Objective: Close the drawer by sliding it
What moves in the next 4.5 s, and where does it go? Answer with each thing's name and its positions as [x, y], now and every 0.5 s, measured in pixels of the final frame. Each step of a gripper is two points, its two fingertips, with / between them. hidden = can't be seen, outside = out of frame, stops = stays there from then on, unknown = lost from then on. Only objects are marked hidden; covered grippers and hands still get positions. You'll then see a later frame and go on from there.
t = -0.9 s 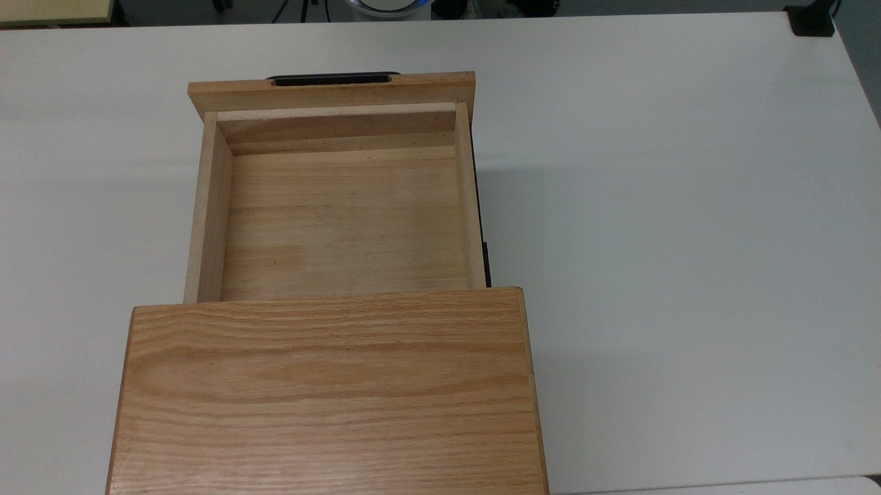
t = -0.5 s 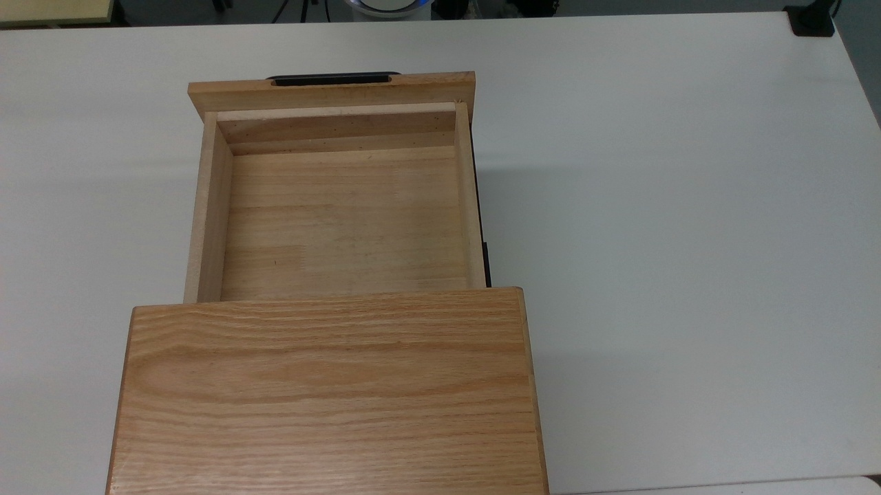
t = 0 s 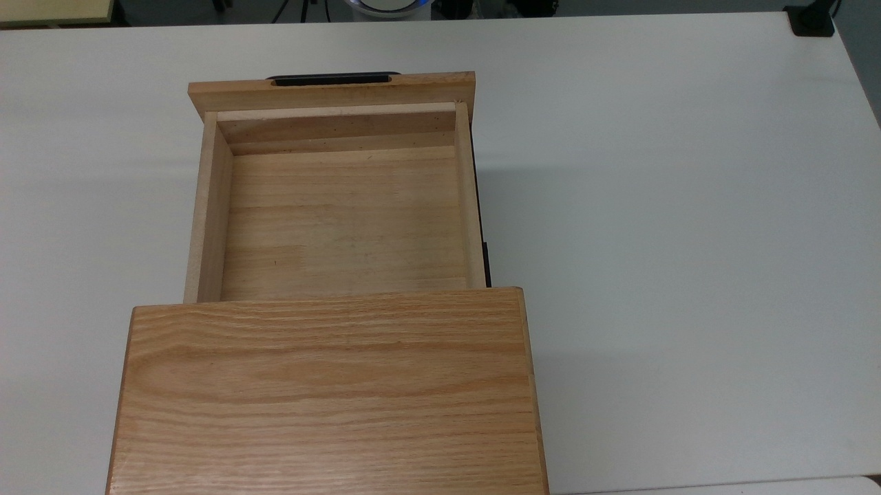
wooden drawer with black handle: [339, 205] [339, 205] [339, 205] [337, 231] [336, 289] [335, 369] [335, 424] [335, 438] stops
gripper: [236, 5]/[312, 1] [273, 18]/[295, 16] [322, 62]/[339, 60] [334, 112]/[335, 112] [331, 156]/[331, 156] [337, 237]/[337, 237] [331, 297]/[331, 297] [330, 306]/[331, 306] [325, 179]/[344, 182] [303, 30]/[376, 39]

